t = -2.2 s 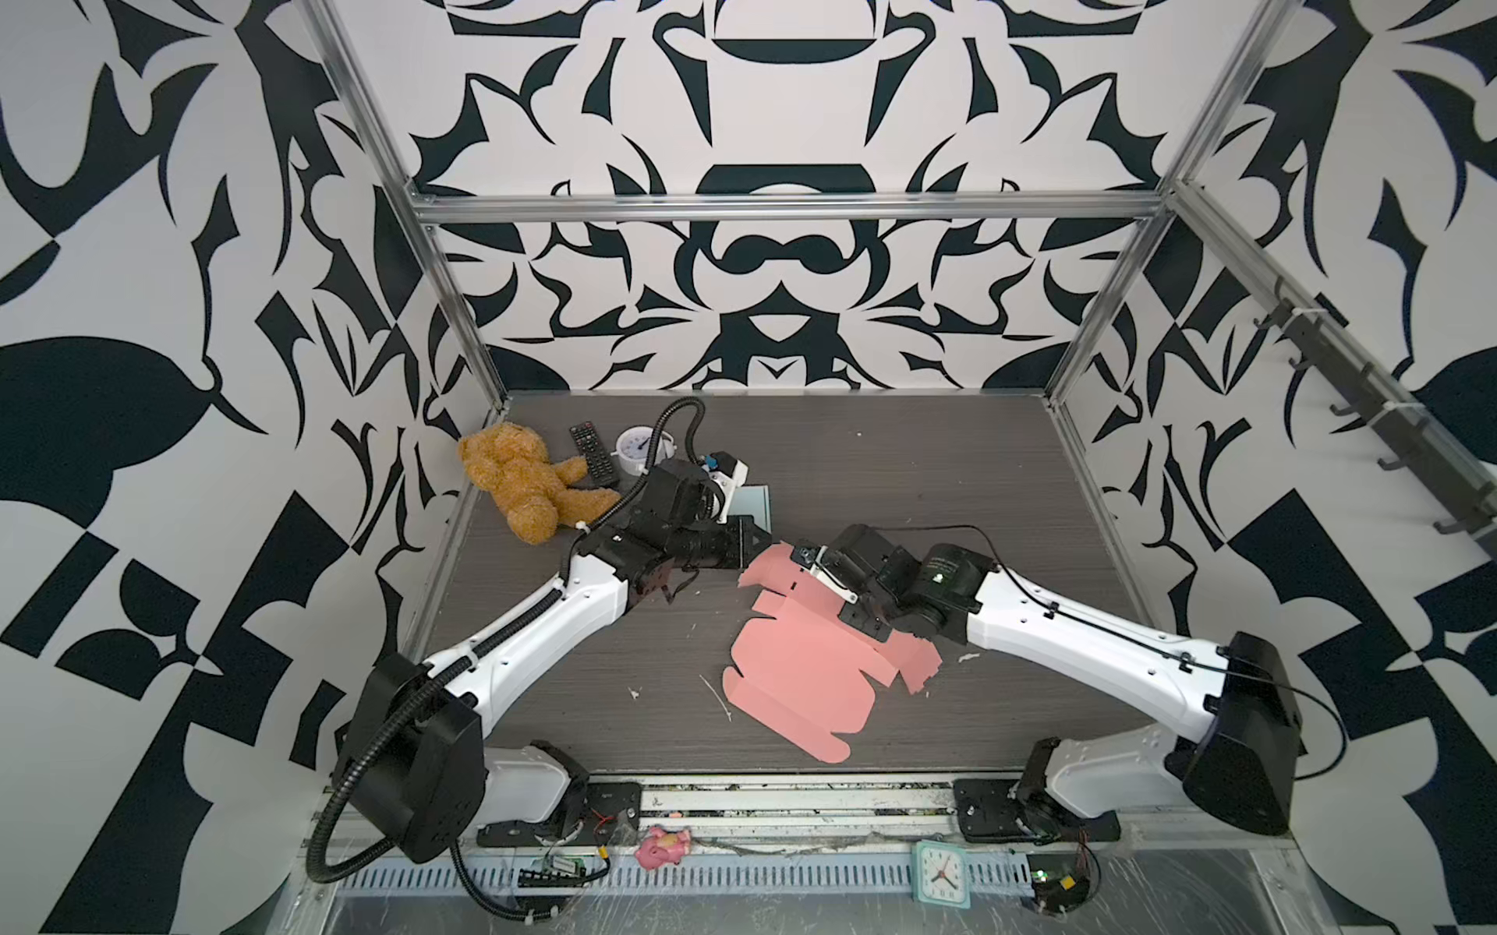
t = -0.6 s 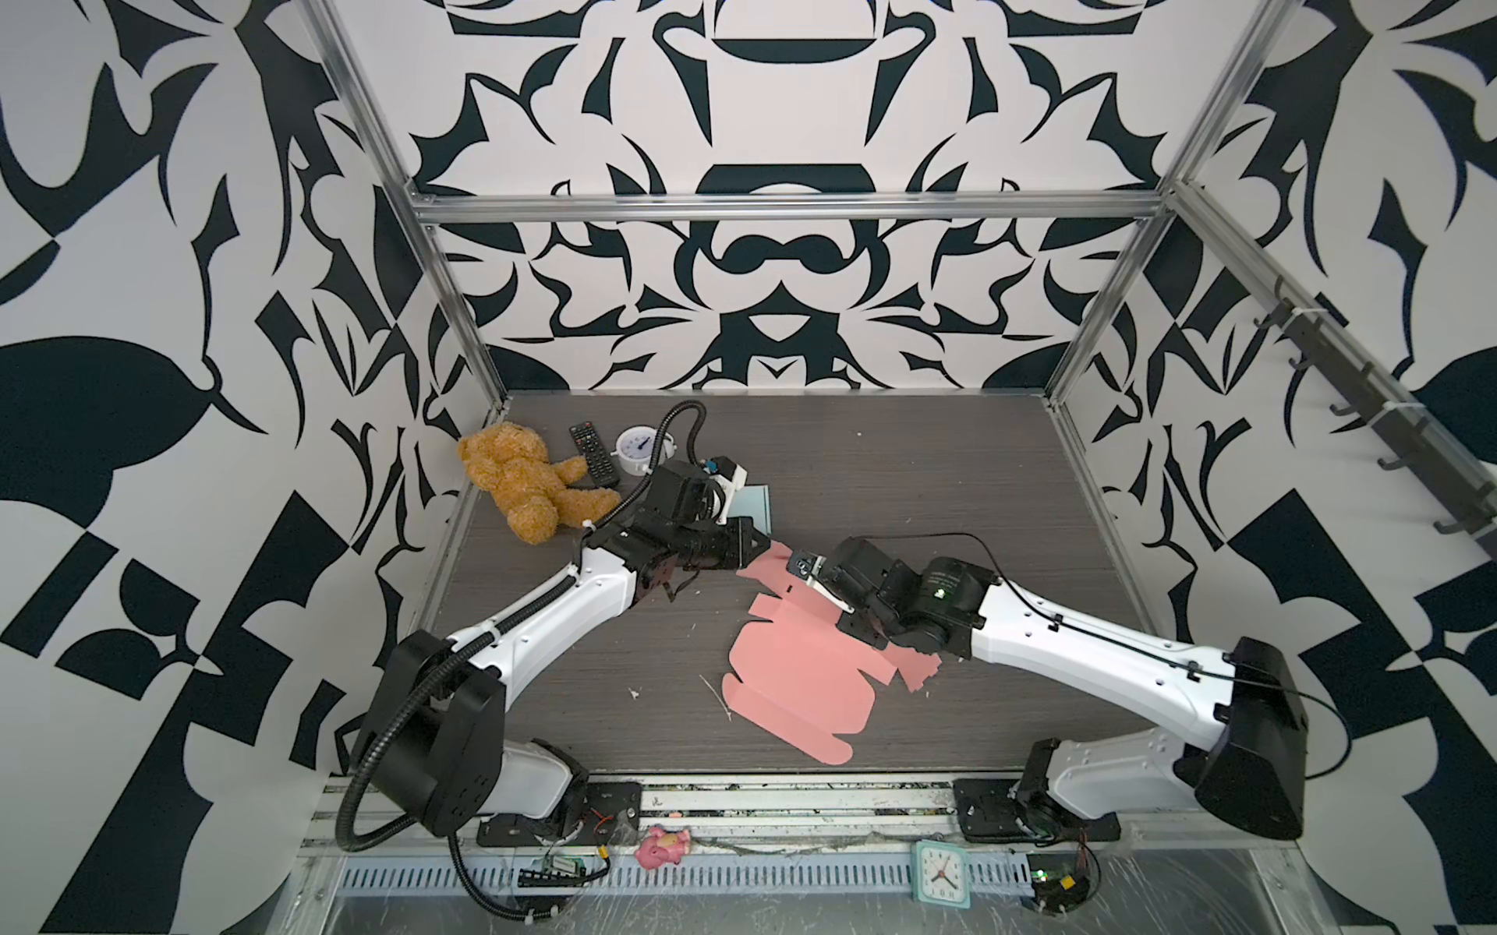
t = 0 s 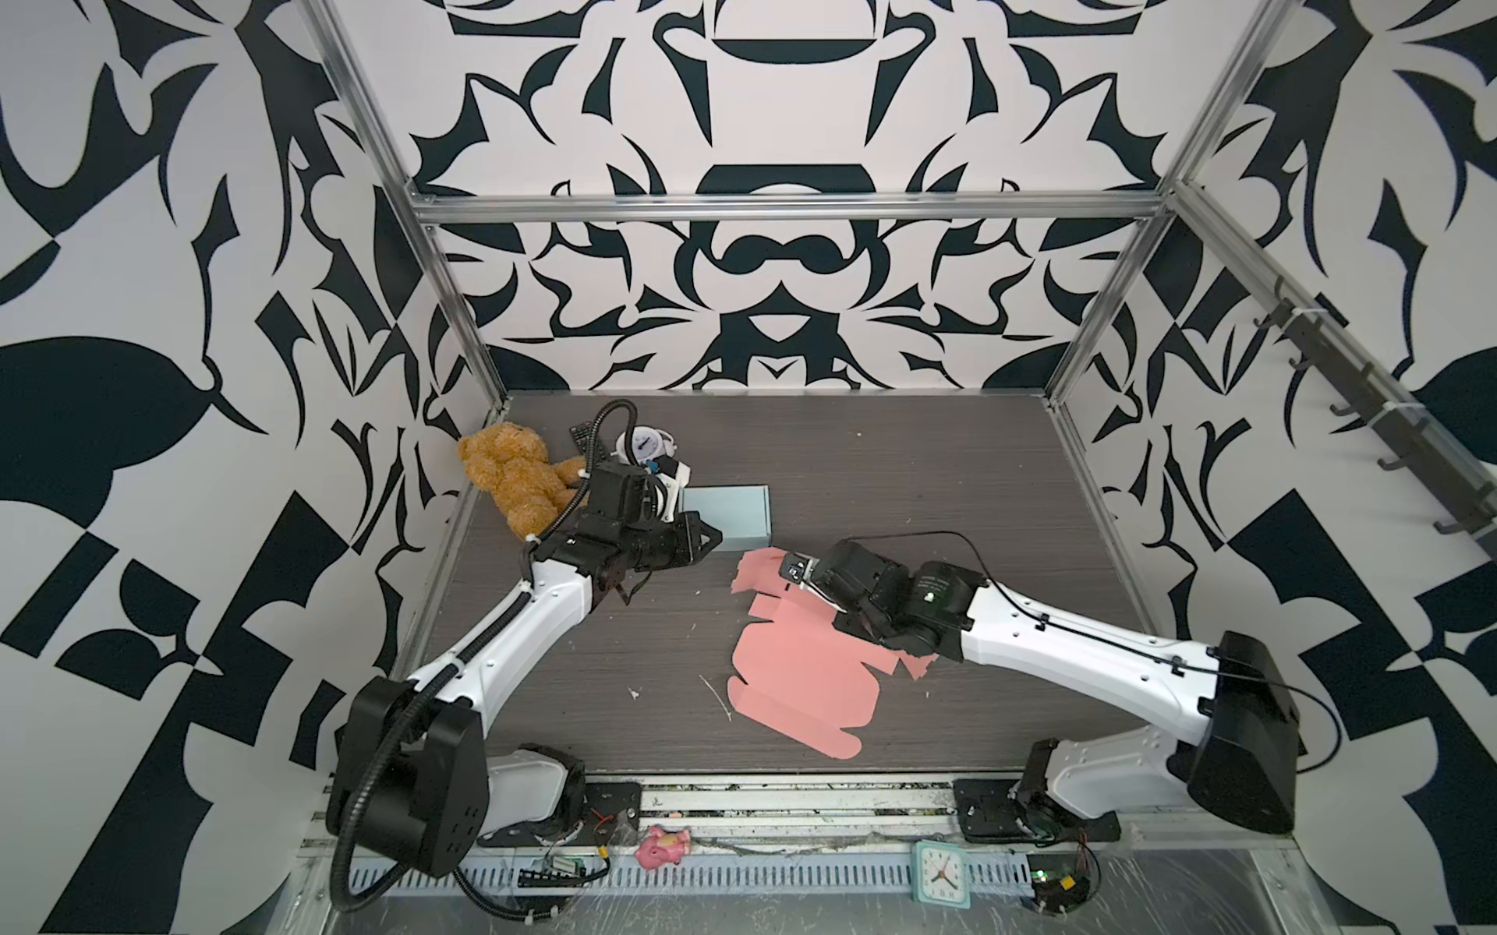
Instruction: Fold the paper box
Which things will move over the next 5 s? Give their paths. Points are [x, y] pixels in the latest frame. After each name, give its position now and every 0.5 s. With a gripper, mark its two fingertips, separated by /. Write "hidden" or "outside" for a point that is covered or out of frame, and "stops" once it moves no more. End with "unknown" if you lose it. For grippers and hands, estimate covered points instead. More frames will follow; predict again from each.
robot's left gripper: [720, 538]/[722, 537] [722, 569]/[724, 568] [726, 577]/[729, 577] [729, 591]/[733, 590] [734, 599]/[740, 599] [733, 593]/[743, 592] [737, 589]/[753, 591] [751, 583]/[764, 587] [758, 599]/[770, 605] stops
robot's right gripper: [852, 582]/[852, 581] [838, 577]/[838, 576] stops

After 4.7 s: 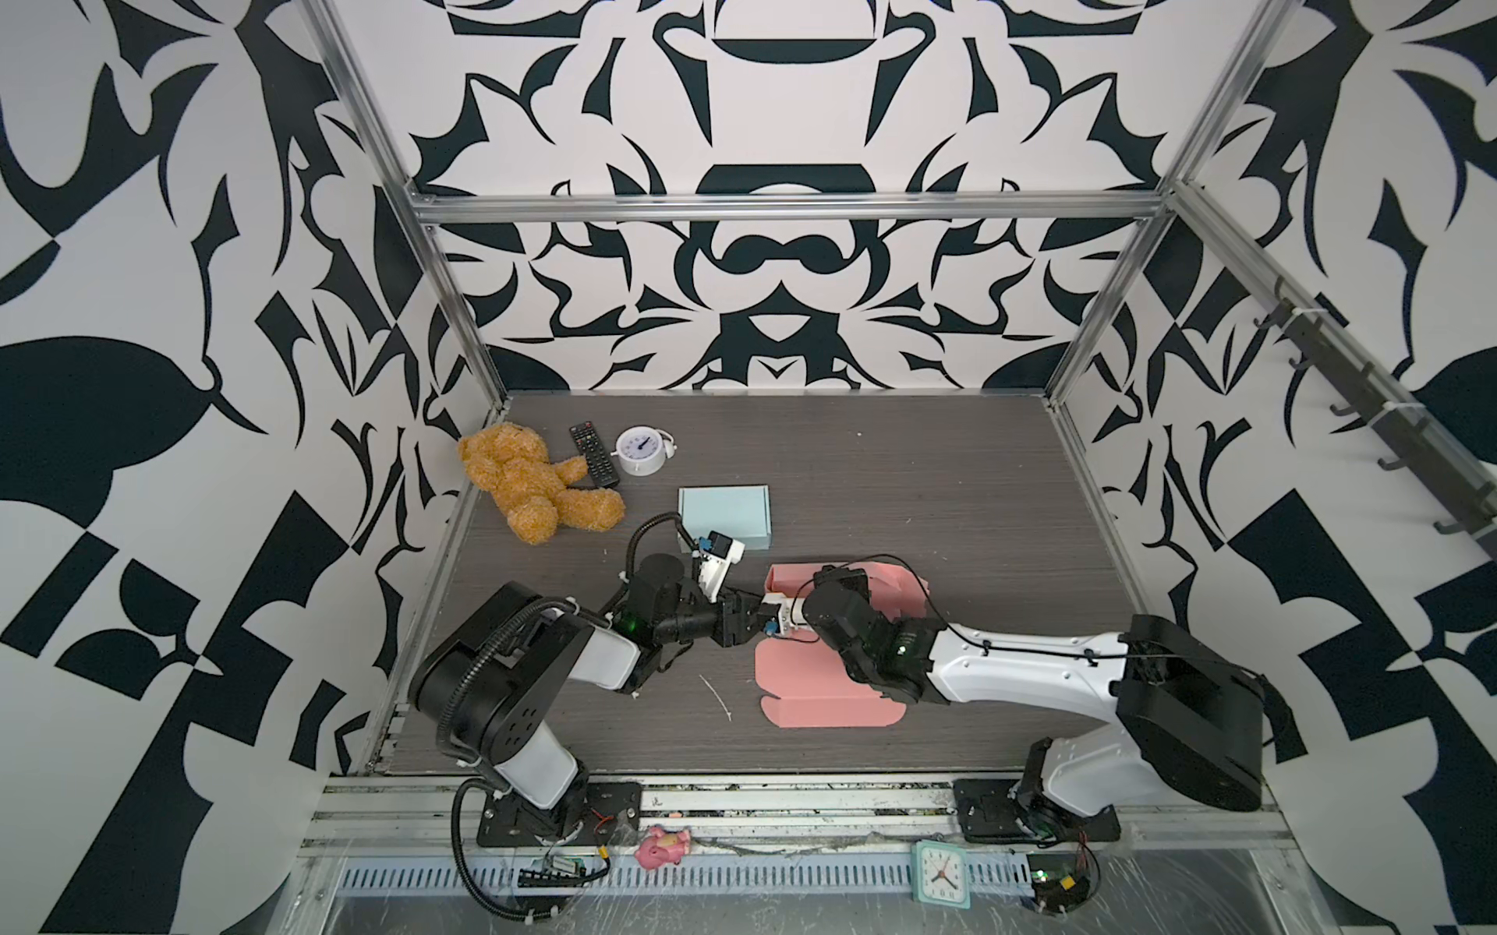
pink paper box: [837, 640] [830, 650] [819, 664] [809, 671] [800, 678] [779, 678] stops
robot's left gripper: [766, 600]/[780, 608] [761, 592]/[777, 601] [759, 598]/[774, 606] [756, 598]/[771, 607] [761, 598]/[768, 604] [748, 596]/[754, 600] [747, 589]/[753, 593] stops
robot's right gripper: [826, 570]/[826, 569] [828, 580]/[828, 579] [825, 595]/[825, 594] [823, 602]/[823, 601] [823, 607]/[824, 605] [815, 620]/[824, 596] [810, 598]/[843, 566] [791, 571]/[820, 561] [779, 574]/[804, 568] [775, 586]/[795, 582] [771, 598]/[790, 595]

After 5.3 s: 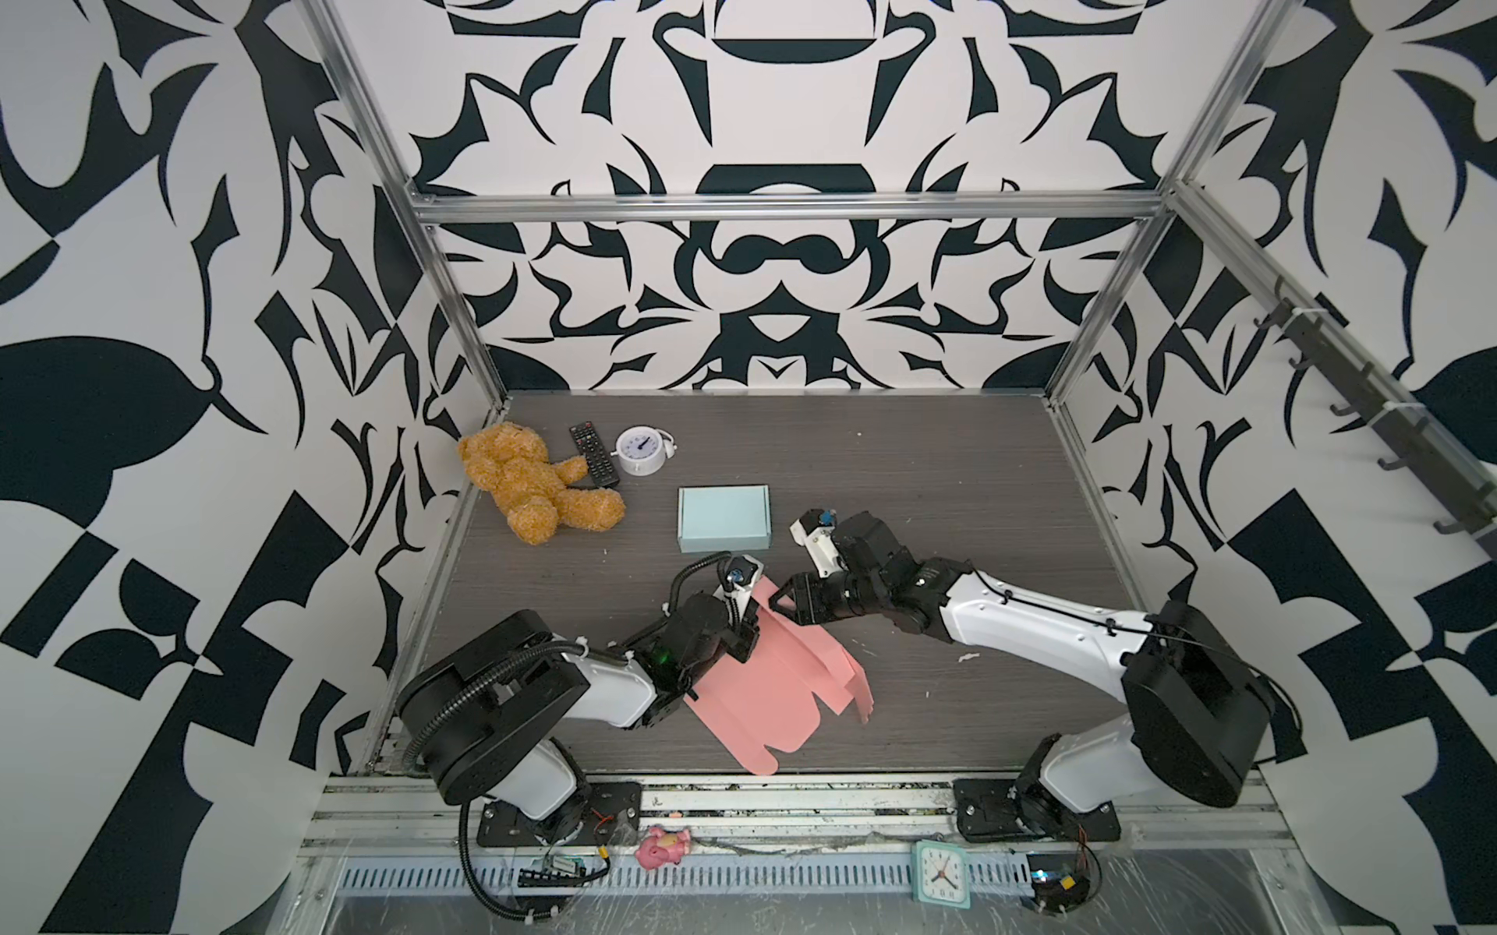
pink paper box: [777, 671] [778, 669] [779, 669] [779, 667] [780, 663] [776, 647] [773, 640] [771, 638] [772, 633] [768, 623] [761, 598]
robot's left gripper: [750, 590]/[760, 595] [749, 597]/[756, 601] [747, 593]/[757, 599] [748, 590]/[754, 594] [744, 587]/[749, 589] [718, 573]/[722, 574] [708, 580]/[713, 580] [705, 578]/[709, 578] [705, 575]/[709, 575] [698, 576]/[703, 576] [678, 547]/[682, 547]
robot's right gripper: [770, 604]/[790, 601] [772, 604]/[791, 601] [775, 606]/[794, 603] [777, 605]/[796, 603] [791, 575]/[815, 569] [856, 563]/[858, 562] [849, 571]/[850, 570] [831, 572]/[832, 572] [808, 572]/[809, 571] [830, 568]/[831, 567] [857, 588]/[858, 588]

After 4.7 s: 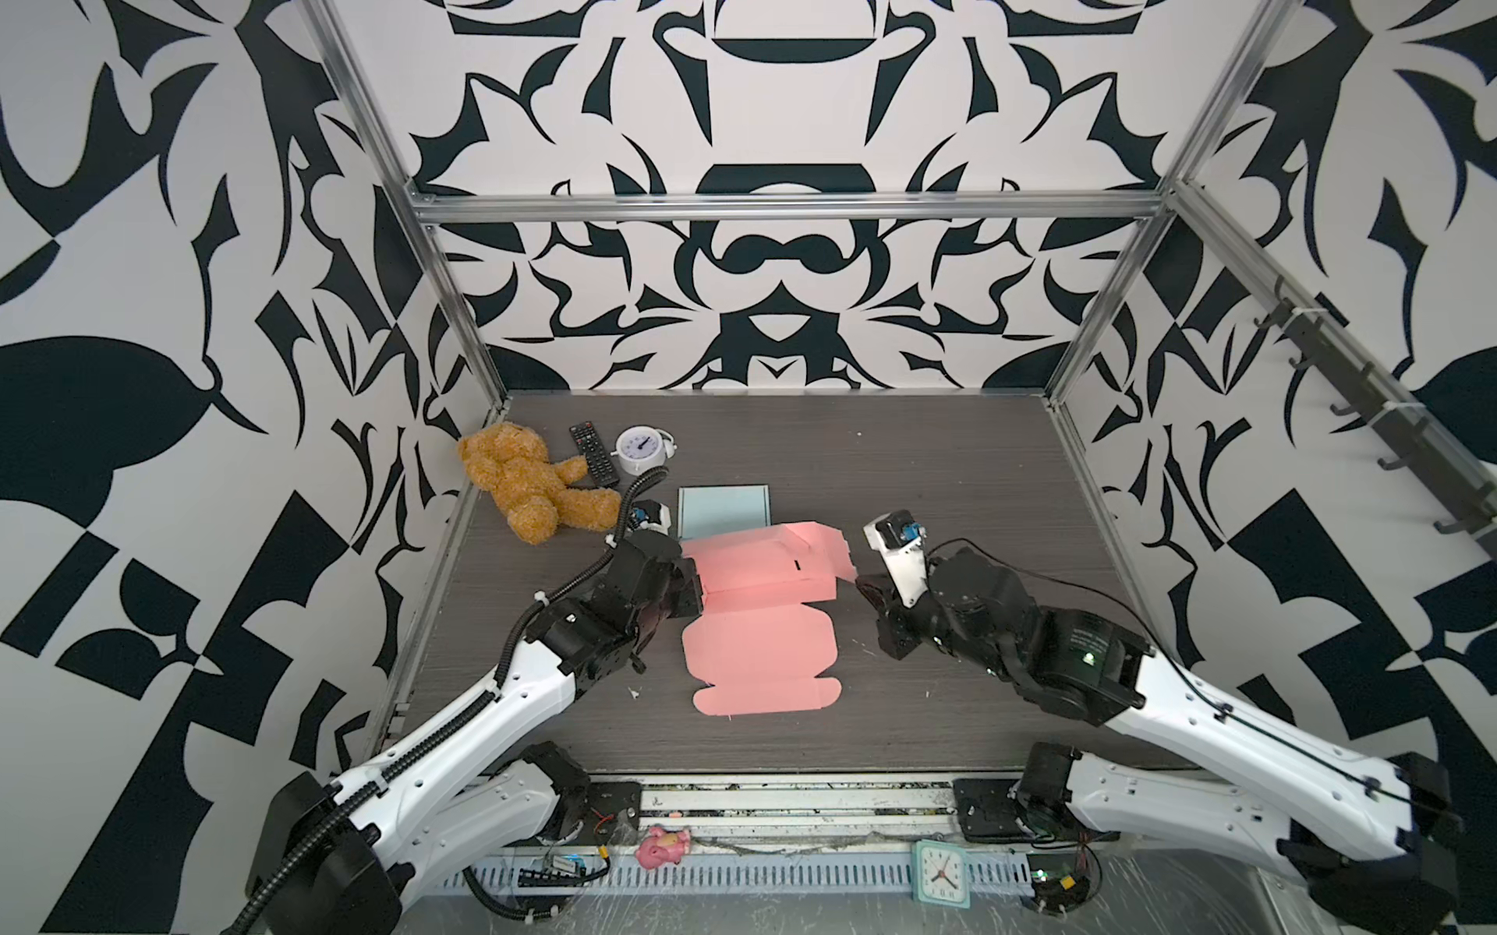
robot's right gripper: [856, 583]/[857, 582] [849, 591]/[850, 591] [827, 580]/[828, 579] [824, 572]/[824, 572] [824, 570]/[825, 569] [840, 572]/[841, 571] [838, 554]/[839, 554] [833, 550]/[834, 549] [833, 552]/[834, 552] [841, 568]/[842, 568] [842, 586]/[843, 585]

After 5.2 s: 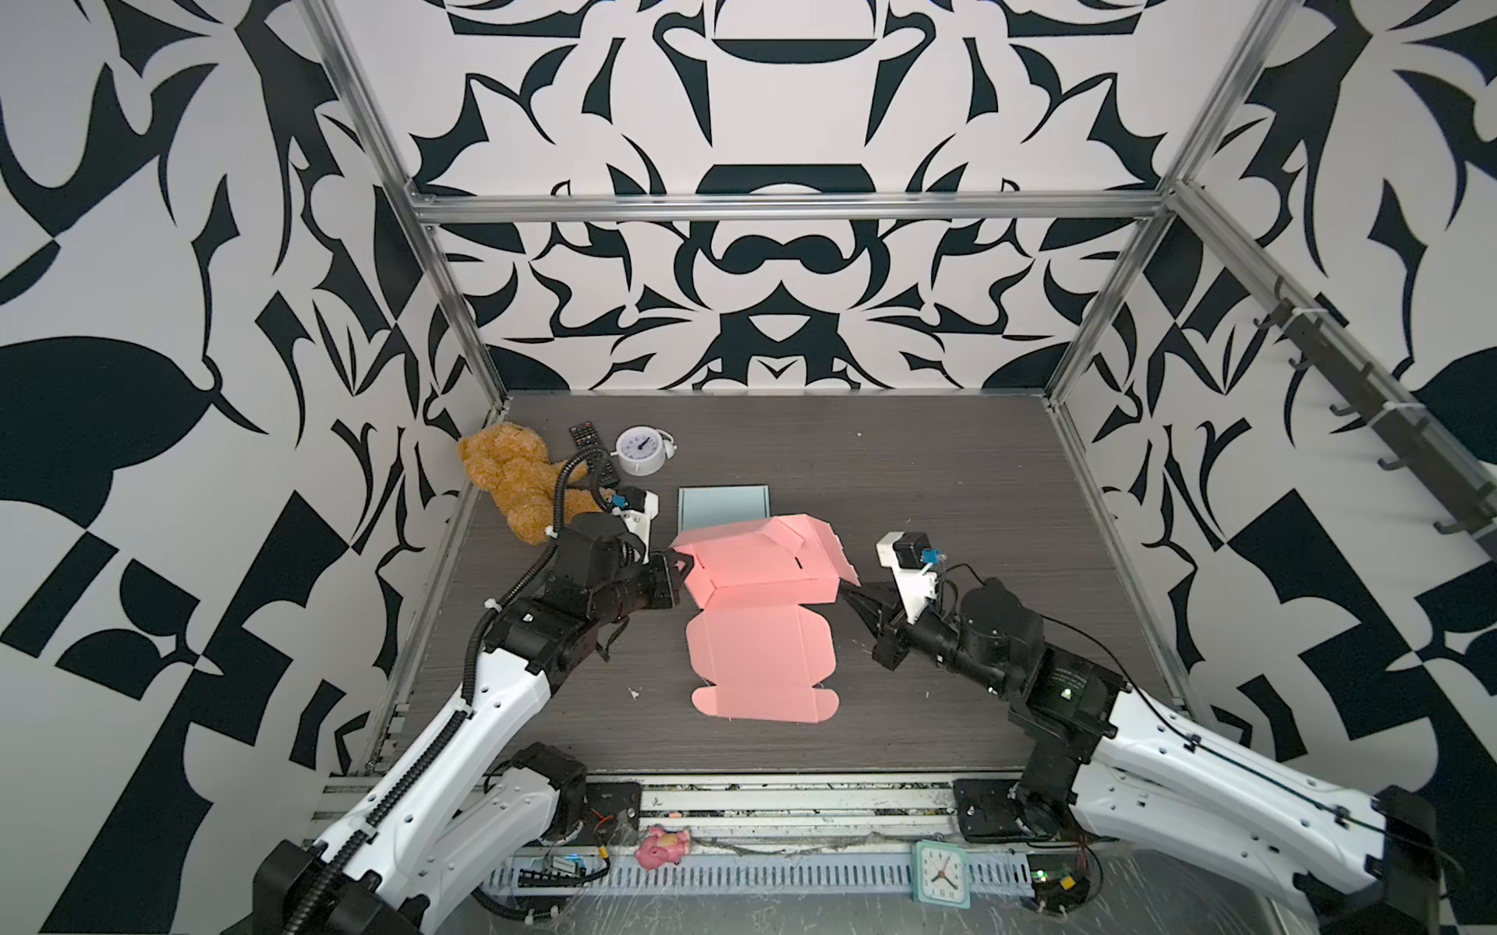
robot's right gripper: [840, 588]/[841, 587] [829, 588]/[830, 588] [825, 593]/[826, 592] [827, 579]/[828, 579] [820, 562]/[821, 561] [825, 550]/[826, 549] [807, 551]/[808, 550] [822, 559]/[823, 558] [844, 581]/[845, 580] [832, 578]/[833, 577] [811, 566]/[812, 565]

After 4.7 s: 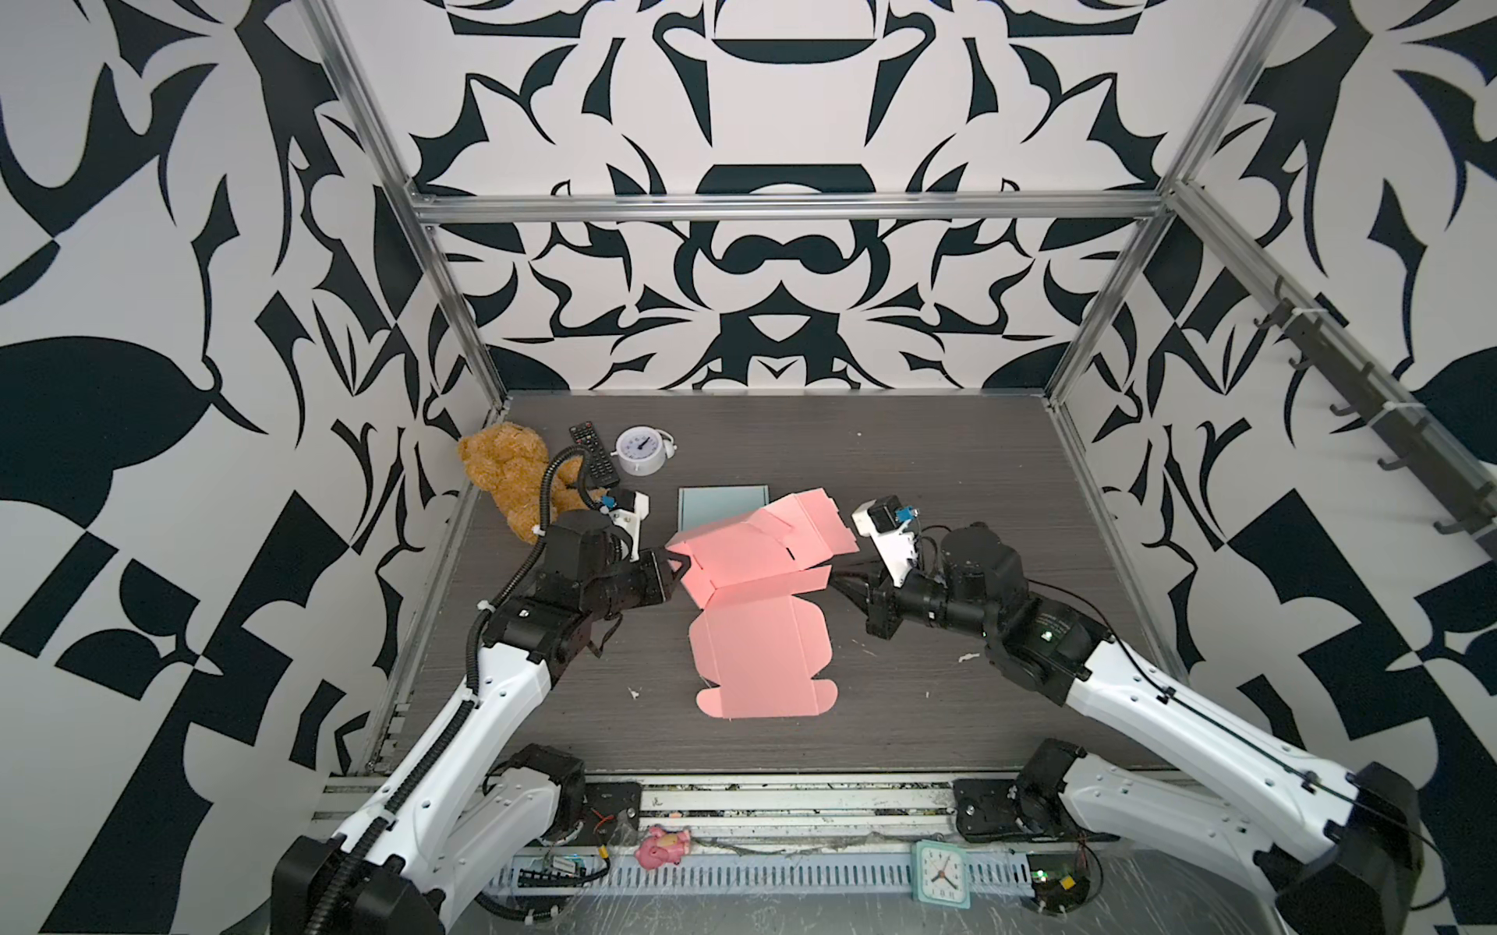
pink paper box: [760, 605] [760, 603] [758, 605] [758, 605] [757, 608] [756, 610] [756, 615] [746, 626] stops
robot's right gripper: [824, 576]/[825, 575] [800, 559]/[801, 559] [784, 555]/[785, 555] [819, 576]/[835, 566] [852, 576]/[879, 560] [842, 545]/[866, 536] [813, 551]/[831, 541] [798, 561]/[812, 548] [787, 571]/[803, 554] [766, 586]/[782, 566] [742, 579]/[763, 558]

